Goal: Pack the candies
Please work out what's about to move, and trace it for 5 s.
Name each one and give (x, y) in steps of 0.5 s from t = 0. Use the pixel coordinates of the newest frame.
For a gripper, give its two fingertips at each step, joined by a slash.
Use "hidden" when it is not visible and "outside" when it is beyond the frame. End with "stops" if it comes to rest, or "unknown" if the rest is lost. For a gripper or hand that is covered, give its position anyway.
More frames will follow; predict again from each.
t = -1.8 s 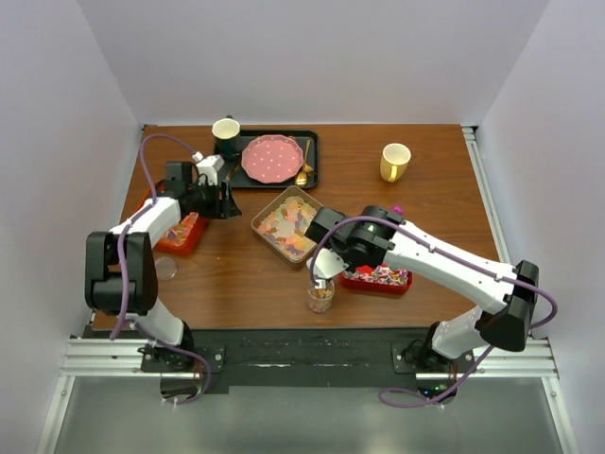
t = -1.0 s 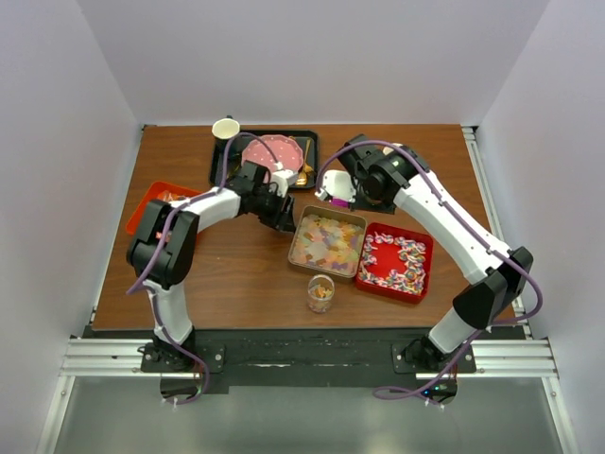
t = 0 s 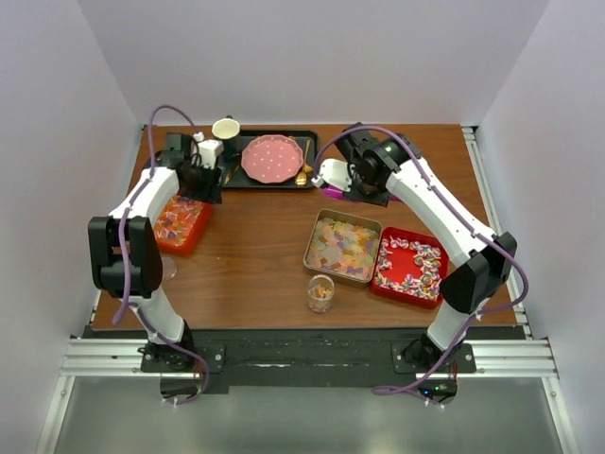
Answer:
orange tray of lollipops: (171, 219) (174, 220) (202, 231) (249, 240) (269, 233) (271, 230) stops
purple scoop: (359, 194) (359, 193) (357, 192) (358, 191) (358, 191) (348, 193) (333, 196) (295, 204) (295, 199) stops
robot's left gripper: (203, 197)/(219, 202) (205, 215)/(210, 217) (237, 239)/(238, 239) (269, 266)/(269, 266) (276, 262)/(276, 262) (280, 227)/(281, 246) (256, 202)/(265, 205) (260, 197)/(264, 196) (265, 194)/(265, 194) stops
robot's right gripper: (381, 200)/(383, 192) (380, 199)/(381, 191) (379, 199)/(381, 190) (381, 198)/(382, 190) (381, 198)/(383, 189) (378, 200)/(380, 192) (352, 199)/(353, 191) (317, 205)/(316, 197) (312, 202)/(312, 193) (319, 206)/(322, 182) (313, 206)/(313, 189)

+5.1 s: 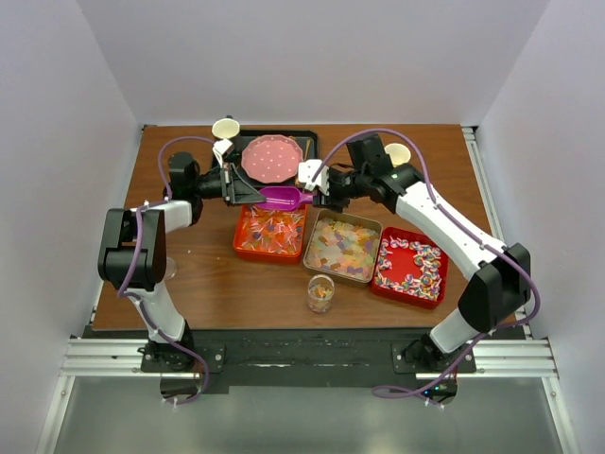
purple scoop: (295, 199) (293, 195) (297, 189) (302, 196) (296, 205) (283, 222) (286, 214) (286, 213) (286, 214) (295, 200) (296, 207)
robot's left gripper: (266, 198)/(266, 198) (265, 200)/(265, 199) (227, 207)/(236, 218) (222, 244)/(226, 252) (233, 252)/(235, 259) (236, 253)/(238, 258) (237, 253)/(239, 257) (240, 255)/(242, 258) stops
robot's right gripper: (313, 205)/(313, 190) (313, 203)/(312, 195) (315, 175)/(312, 167) (315, 186)/(311, 180) (311, 191)/(307, 185) (294, 208)/(289, 202) (305, 188)/(300, 182) (302, 193)/(298, 187) (294, 207)/(289, 201) (311, 182)/(306, 177) (311, 186)/(305, 183)

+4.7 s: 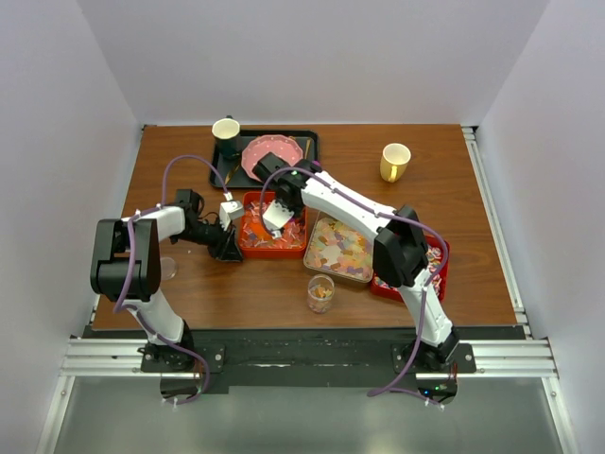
purple scoop: (295, 206) (298, 208) (296, 213) (289, 220) (286, 228) (286, 233) stops
robot's left gripper: (241, 256)/(243, 258) (243, 256)/(244, 258) (246, 257)/(247, 259) (254, 257)/(254, 259) (254, 257)/(255, 258) (254, 259)/(255, 260) (250, 257)/(251, 258) (243, 248)/(244, 249) (232, 243)/(233, 245) (228, 244)/(229, 246) (225, 245)/(226, 246)
robot's right gripper: (310, 184)/(304, 180) (314, 194)/(308, 190) (312, 202)/(307, 197) (303, 213)/(298, 207) (300, 228)/(298, 221) (300, 239)/(300, 232) (295, 241)/(295, 235) (292, 241)/(293, 235) (291, 244)/(292, 237) (297, 240)/(298, 234) (298, 246)/(300, 239)

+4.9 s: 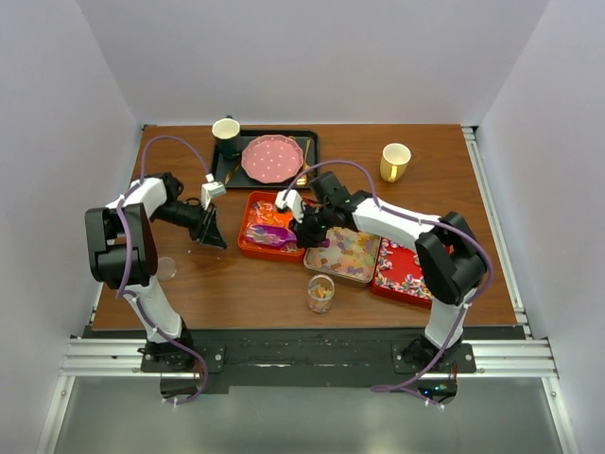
purple scoop: (285, 236) (300, 237) (315, 237) (340, 260) (356, 269) (356, 264) (349, 266) (347, 261) (347, 259) (367, 233) (429, 203)
robot's left gripper: (226, 244)/(226, 246) (219, 238)/(221, 239) (221, 230)/(222, 232) (221, 224)/(222, 226) (223, 222)/(224, 224) (224, 226)/(225, 227) (225, 228)/(226, 229) (226, 228)/(227, 229) (227, 228)/(228, 230) (225, 228)/(228, 231) (210, 217)/(229, 226)
robot's right gripper: (298, 245)/(299, 239) (312, 232)/(315, 226) (333, 243)/(335, 235) (376, 280)/(376, 271) (387, 271)/(384, 263) (386, 255)/(382, 246) (378, 258)/(374, 249) (373, 252)/(368, 244) (376, 249)/(371, 241) (385, 239)/(382, 230) (446, 213)/(453, 208)

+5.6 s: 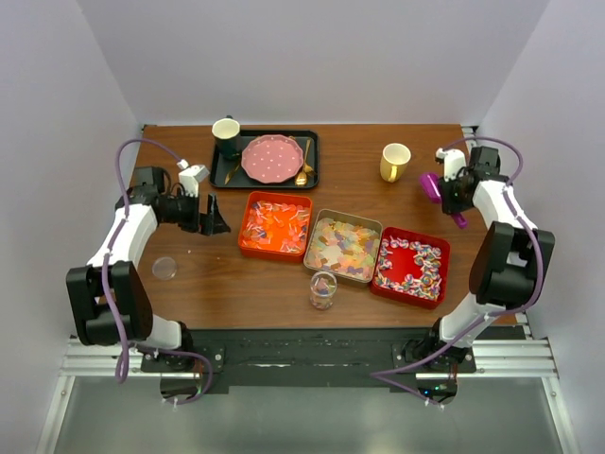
clear round lid: (164, 269) (164, 269) (164, 269) (164, 269) (164, 269) (164, 268) (191, 254) (248, 231) (307, 269) (324, 282) (325, 282)
robot's left gripper: (208, 224)/(229, 229) (180, 220)/(205, 232) (142, 234)/(169, 247) (127, 260)/(154, 274) (149, 261)/(175, 272) (151, 263)/(175, 271) (161, 261)/(179, 267) (246, 225)/(253, 245) (310, 268)/(304, 292) (323, 271)/(317, 294) (330, 270)/(325, 292)
robot's right gripper: (444, 210)/(451, 208) (437, 219)/(443, 217) (429, 217)/(455, 207) (403, 203)/(427, 190) (390, 196)/(414, 182) (391, 201)/(415, 189) (390, 204)/(414, 193) (393, 197)/(420, 187) (402, 190)/(431, 181) (403, 192)/(431, 186) (400, 195)/(427, 190)

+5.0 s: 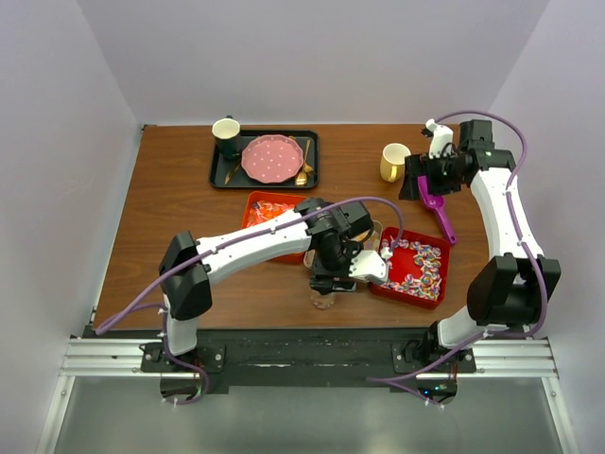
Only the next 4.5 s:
robot's left gripper: (331, 270)/(325, 293) (329, 271)/(322, 300) (307, 261)/(304, 297) (278, 272)/(290, 302) (299, 280)/(307, 312) (312, 286)/(317, 314) (318, 284)/(324, 312) (320, 286)/(324, 302) (322, 284)/(327, 302) (327, 282)/(332, 301)
robot's right gripper: (400, 196)/(427, 191) (398, 198)/(424, 193) (405, 193)/(432, 183) (408, 189)/(436, 177) (370, 225)/(383, 205) (352, 244)/(359, 224) (331, 273)/(330, 259) (322, 292)/(321, 288) (326, 289)/(323, 278) (338, 275)/(324, 242)

